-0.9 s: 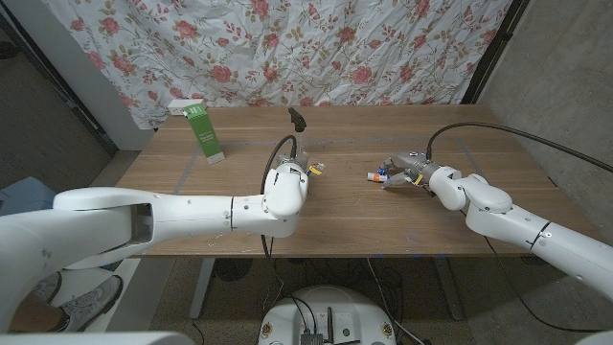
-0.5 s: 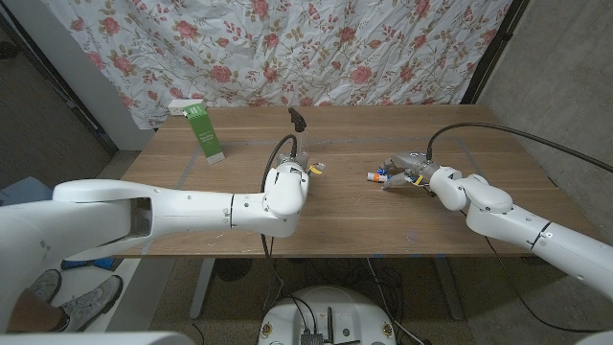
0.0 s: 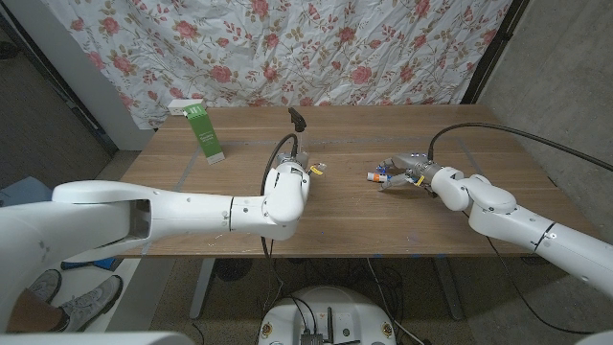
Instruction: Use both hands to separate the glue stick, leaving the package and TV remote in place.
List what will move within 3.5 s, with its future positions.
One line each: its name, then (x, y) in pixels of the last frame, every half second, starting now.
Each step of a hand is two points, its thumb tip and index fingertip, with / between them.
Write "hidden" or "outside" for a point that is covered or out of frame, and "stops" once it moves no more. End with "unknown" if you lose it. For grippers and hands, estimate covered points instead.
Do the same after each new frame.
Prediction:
left robot hand: (304, 183)/(326, 166) (301, 183)/(321, 165) (306, 183)/(309, 163) (309, 180)/(297, 160) (308, 173)/(293, 157) (303, 165)/(289, 152) (296, 157)/(284, 146) (290, 149)/(280, 141)
right robot hand: (381, 187)/(378, 169) (377, 184)/(377, 163) (373, 177)/(375, 159) (367, 172)/(376, 155) (369, 162)/(379, 148) (373, 153)/(379, 143) (377, 145)/(377, 137) (381, 137)/(376, 132)

